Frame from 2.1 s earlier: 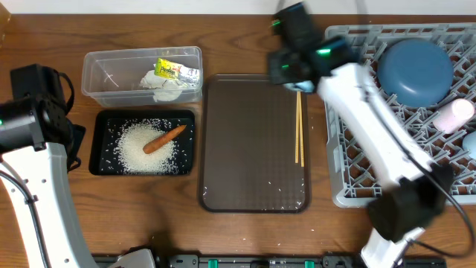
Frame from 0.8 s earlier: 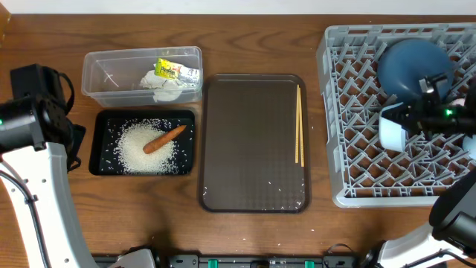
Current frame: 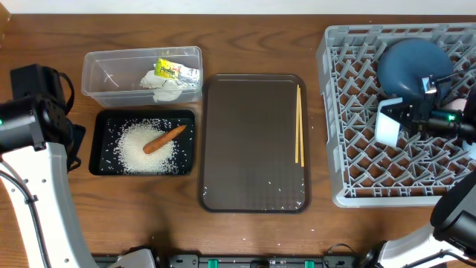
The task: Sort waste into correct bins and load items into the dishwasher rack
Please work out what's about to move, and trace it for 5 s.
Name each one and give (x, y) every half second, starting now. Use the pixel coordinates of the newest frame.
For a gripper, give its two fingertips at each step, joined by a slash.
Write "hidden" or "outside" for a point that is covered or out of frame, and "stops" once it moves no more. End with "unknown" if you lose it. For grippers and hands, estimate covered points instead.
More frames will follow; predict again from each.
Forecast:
small light blue bowl: (388, 122) (396, 136) (384, 119) (373, 106) (368, 107) (365, 108) stops
robot's right gripper: (382, 110)/(382, 110) (390, 114)/(391, 116) (391, 104)/(392, 108) (394, 97)/(394, 99) (380, 95)/(386, 100) (347, 98)/(371, 103) (343, 105)/(360, 108) (343, 106)/(361, 109) (336, 100)/(355, 103) (335, 103)/(351, 104) (340, 110)/(347, 110)

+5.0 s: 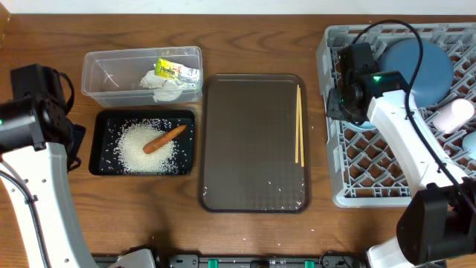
small light blue bowl: (362, 108) (373, 109) (384, 110) (394, 115) (401, 120) (401, 115) (397, 116) (401, 124) (409, 137) hidden hidden
robot's right gripper: (340, 110)/(347, 110) (346, 103)/(346, 103) (388, 106)/(388, 106) (383, 109)/(383, 109) (402, 115)/(402, 115) (403, 109)/(403, 109) (397, 111)/(397, 111) (404, 120)/(408, 129) (420, 123)/(442, 154) (383, 122)/(408, 132) (326, 109)/(356, 113)

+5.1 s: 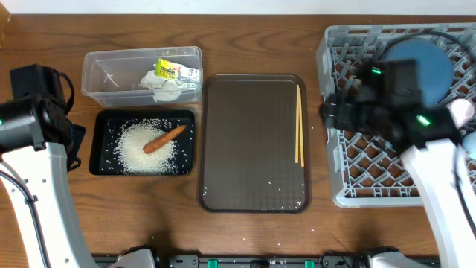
wooden chopstick: (297, 124) (297, 124) (297, 124) (297, 124) (297, 124) (295, 124) (293, 116) (291, 102) (331, 80) (344, 82) (341, 100)
robot's right gripper: (316, 109)/(346, 113) (285, 107)/(311, 109) (274, 123)/(300, 125) (276, 128)/(300, 130) (276, 129)/(300, 132) (277, 130)/(297, 132) (289, 131)/(293, 132) (290, 117)/(290, 117) (338, 86)/(338, 86) (346, 91)/(346, 91) (343, 96)/(356, 96)

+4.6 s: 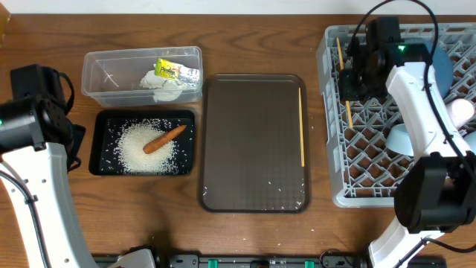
wooden chopstick: (344, 83) (341, 100) stops
wooden chopstick: (301, 127) (301, 127) (301, 127) (301, 127) (301, 127) (298, 127) (293, 127) (309, 118) (326, 109) (342, 100) (342, 100)
robot's right gripper: (347, 93)/(347, 93) (342, 97)/(355, 98) (297, 99)/(322, 99) (284, 122)/(309, 124) (283, 126)/(306, 128) (282, 127)/(304, 129) (293, 130)/(294, 130) (295, 97)/(295, 97) (349, 76)/(349, 76) (337, 94)/(355, 96) (348, 118)/(371, 121)

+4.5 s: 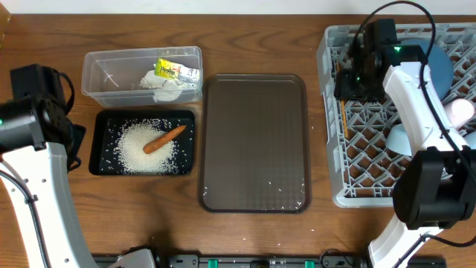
robot's right gripper: (337, 94)/(355, 96) (348, 118)/(371, 121) (347, 185)/(391, 195) (355, 194)/(398, 206) (353, 182)/(397, 192) (329, 165)/(367, 158) (335, 155)/(373, 148) (338, 156)/(377, 149) (346, 153)/(386, 150) (350, 152)/(390, 151) (350, 152)/(390, 151)

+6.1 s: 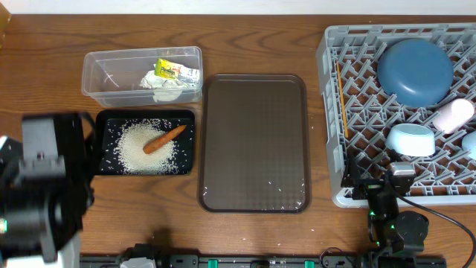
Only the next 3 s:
robot's left gripper: (49, 201)/(75, 154) (97, 183)/(127, 152) (135, 157)/(167, 148) (138, 154)/(171, 149) stops

